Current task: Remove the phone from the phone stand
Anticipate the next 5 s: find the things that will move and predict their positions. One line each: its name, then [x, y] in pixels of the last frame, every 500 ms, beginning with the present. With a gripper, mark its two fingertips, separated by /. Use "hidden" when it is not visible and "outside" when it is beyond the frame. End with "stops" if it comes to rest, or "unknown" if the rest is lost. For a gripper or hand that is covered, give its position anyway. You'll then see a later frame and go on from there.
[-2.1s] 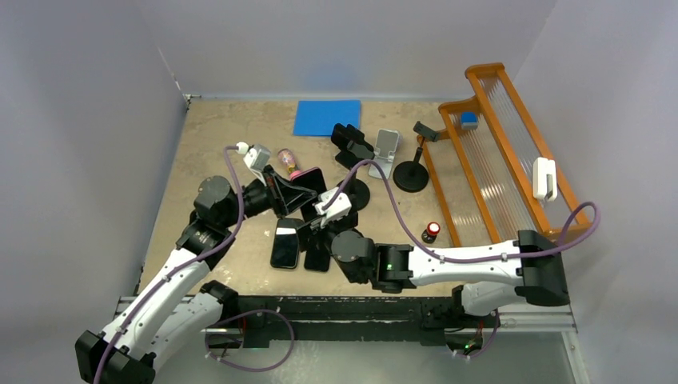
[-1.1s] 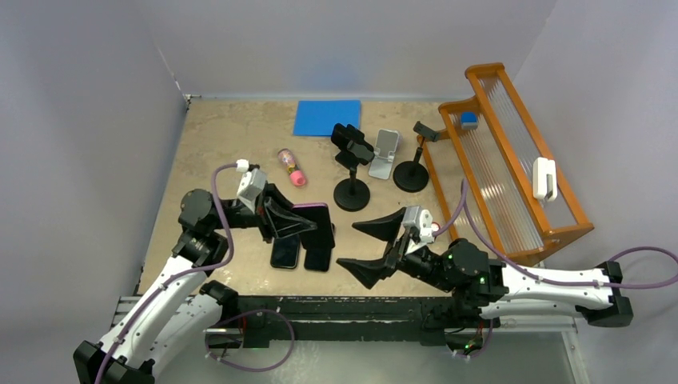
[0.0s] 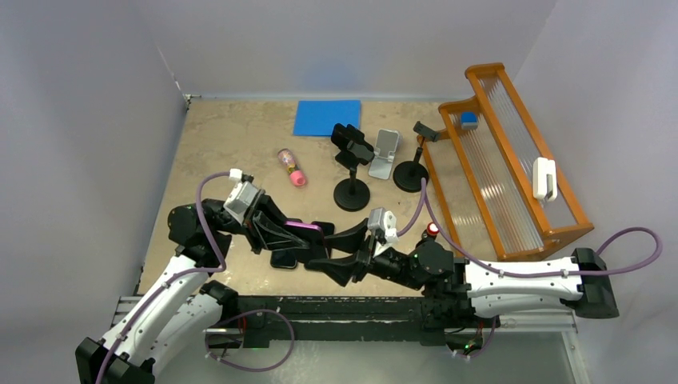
phone with purple case: [306, 241] [305, 241] [305, 241] [319, 235] [343, 228] [353, 232] [356, 235] [357, 236] [357, 236] [354, 239] [350, 243]
robot's left gripper: [311, 239]/[310, 242] [310, 240]/[309, 244] [310, 241]/[309, 244] [312, 207]/[312, 231] [276, 161]/[296, 173] [280, 172]/[298, 179] [287, 177]/[303, 185] [290, 179]/[305, 188] stops
robot's right gripper: [309, 261]/[316, 241] [306, 254]/[310, 244] [304, 250]/[305, 247] [316, 243]/[317, 241] [342, 232]/[343, 231] [357, 236]/[358, 235] [354, 235]/[354, 235] [355, 238]/[355, 238] [355, 237]/[356, 238] [354, 237]/[354, 238] [349, 245]/[349, 245]

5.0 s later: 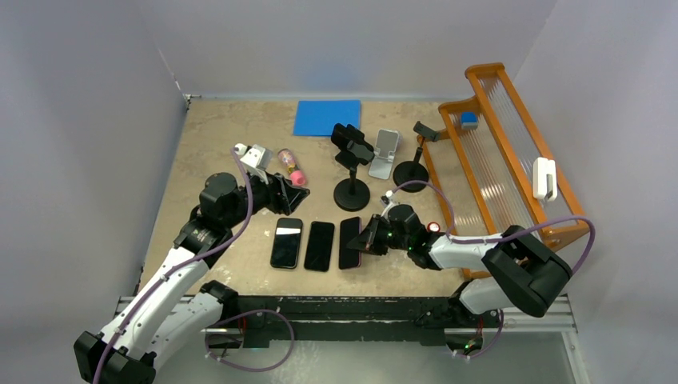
robot's right gripper: [348, 245]/[349, 245] [348, 247]/[349, 248] [347, 246]/[348, 247] [348, 246]/[349, 247] [348, 247]/[352, 250] [349, 246]/[354, 249] [351, 244]/[358, 248] [357, 245]/[364, 249] [360, 244]/[368, 249] [357, 242]/[365, 246] [350, 245]/[358, 248]

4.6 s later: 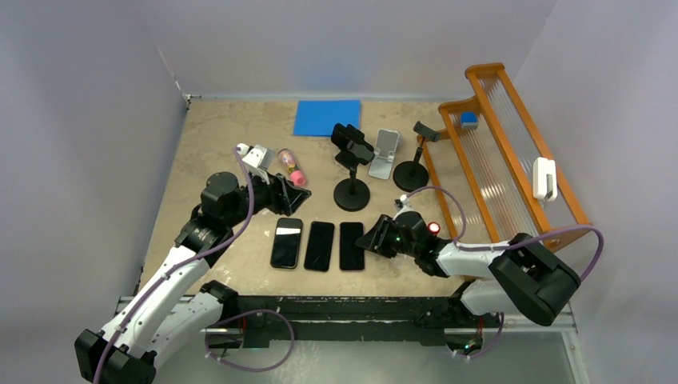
phone with purple case: [352, 246] [342, 247] stops
black round-base phone stand: [354, 180] [354, 180] [354, 180] [354, 180] [354, 180] [354, 180] [354, 180] [354, 180] [355, 181] [375, 188] [397, 195]
robot's right gripper: [356, 242]/[364, 246] [347, 245]/[355, 248] [342, 245]/[350, 248] [358, 198]/[371, 200] [354, 177]/[380, 180] [344, 170]/[368, 173] [343, 169]/[360, 171] [348, 169]/[361, 170] [351, 168]/[359, 168] [367, 162]/[373, 162] [401, 181]/[407, 182]

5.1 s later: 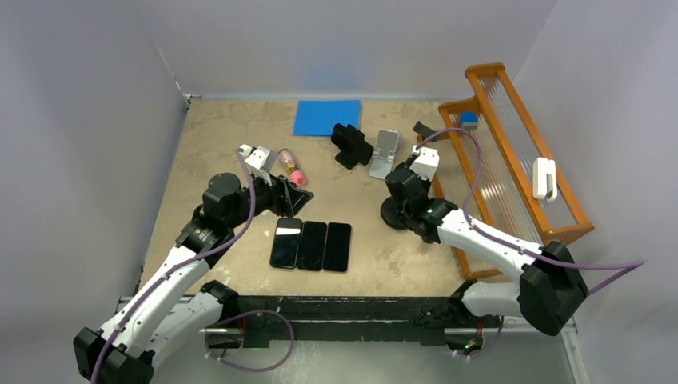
black round-base phone stand: [403, 197] [414, 195] [422, 196] stops
robot's right gripper: [407, 183]/[413, 184] [421, 181]/[426, 183] [428, 182]/[434, 184] [428, 181]/[434, 183] [421, 179]/[437, 185] [417, 178]/[439, 187] [412, 162]/[440, 168] [355, 153]/[377, 141] [309, 142]/[334, 130] [334, 135]/[358, 130] [349, 130]/[373, 127]

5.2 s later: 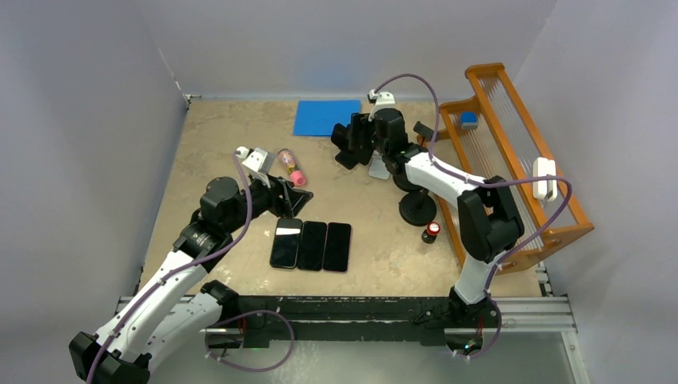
robot's right gripper: [350, 134]/[373, 132] [351, 141]/[372, 138] [350, 146]/[371, 142] [351, 150]/[369, 147] [355, 149]/[368, 147] [357, 149]/[364, 147] [357, 149]/[362, 148] [359, 150]/[360, 150] [358, 151]/[360, 150] [360, 148]/[361, 148] [359, 140]/[361, 140]

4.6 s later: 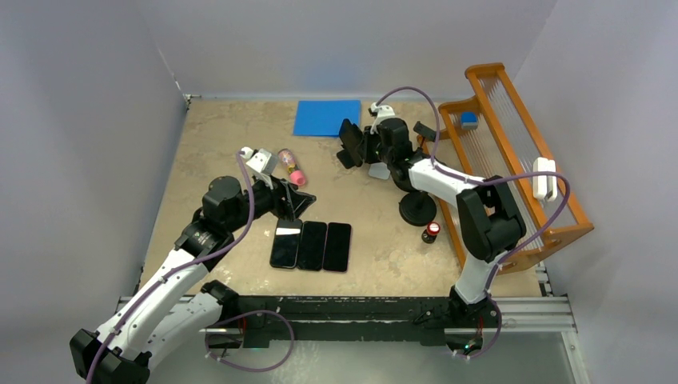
black phone: [353, 142] [353, 127] [343, 146] [338, 182] [347, 187] [351, 187] [350, 186] [344, 183] [339, 181] [335, 181] [333, 182]
robot's left gripper: [299, 186]/[315, 196] [298, 185]/[314, 195] [289, 179]/[306, 190] [297, 177]/[310, 192] [309, 179]/[316, 193] [318, 179]/[320, 196] [327, 174]/[326, 192] [327, 176]/[325, 194] [327, 178]/[326, 192] [329, 177]/[329, 187] [330, 178]/[329, 180]
robot's right gripper: [359, 149]/[361, 149] [358, 136]/[360, 136] [357, 157]/[358, 157] [354, 193]/[355, 192] [364, 201]/[364, 200] [370, 202]/[370, 200] [367, 204]/[366, 202] [359, 201]/[358, 199] [355, 196]/[355, 195] [350, 198]/[350, 197] [348, 198]/[348, 196]

